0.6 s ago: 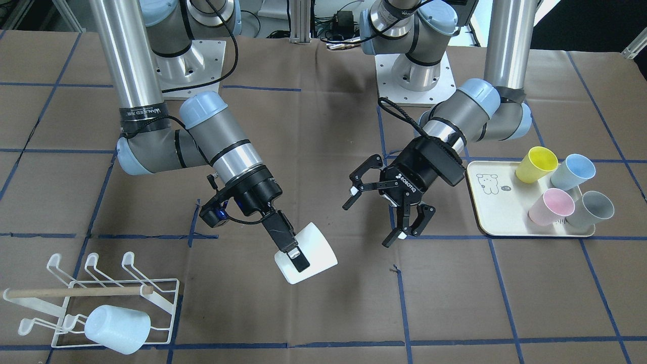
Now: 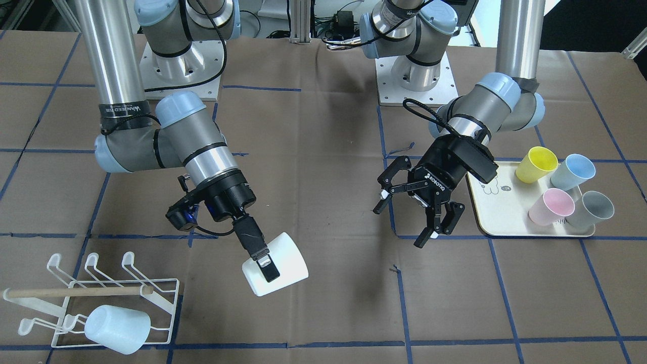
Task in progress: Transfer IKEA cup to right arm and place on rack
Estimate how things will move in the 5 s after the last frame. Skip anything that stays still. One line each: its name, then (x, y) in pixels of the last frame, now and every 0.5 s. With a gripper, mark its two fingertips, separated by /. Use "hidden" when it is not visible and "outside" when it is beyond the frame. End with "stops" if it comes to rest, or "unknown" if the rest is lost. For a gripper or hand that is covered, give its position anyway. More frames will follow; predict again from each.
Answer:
white cup: (275, 265) (209, 275) (142, 285) (66, 298) (11, 310) (7, 320) (3, 330) (9, 333) (18, 334) (22, 333) (38, 332)
robot's left gripper: (426, 248)/(387, 219) (442, 250)/(399, 233) (457, 200)/(411, 198) (468, 162)/(421, 163) (468, 156)/(421, 157) (467, 153)/(420, 154) (468, 155)/(420, 156) (469, 156)/(421, 156) (469, 156)/(421, 156) (467, 155)/(418, 156) (463, 156)/(414, 156)
robot's right gripper: (250, 279)/(245, 280) (200, 283)/(174, 295) (125, 294)/(86, 307) (46, 306)/outside (14, 316)/outside outside outside (15, 339)/outside (27, 341)/outside (31, 340)/outside (35, 332)/outside

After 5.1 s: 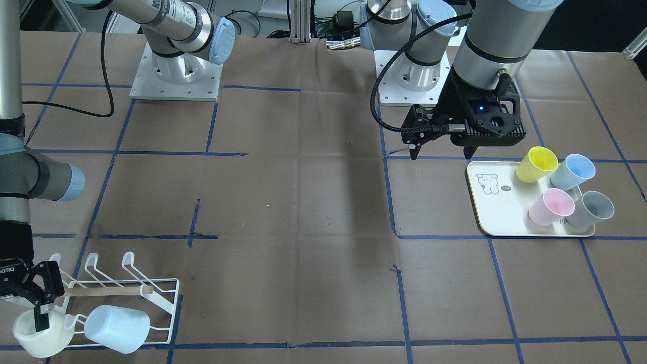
robot's left gripper: (463, 156)/(414, 156) (463, 157)/(414, 156) (466, 158)/(417, 157) (469, 159)/(420, 158) stops
robot's right gripper: (32, 332)/outside outside (3, 292)/outside (34, 275)/outside (108, 228)/(61, 232) (188, 151)/(145, 159) (183, 111)/(134, 117) (185, 95)/(138, 99) (188, 104)/(141, 106) (195, 111)/(148, 113) (196, 113)/(149, 115)

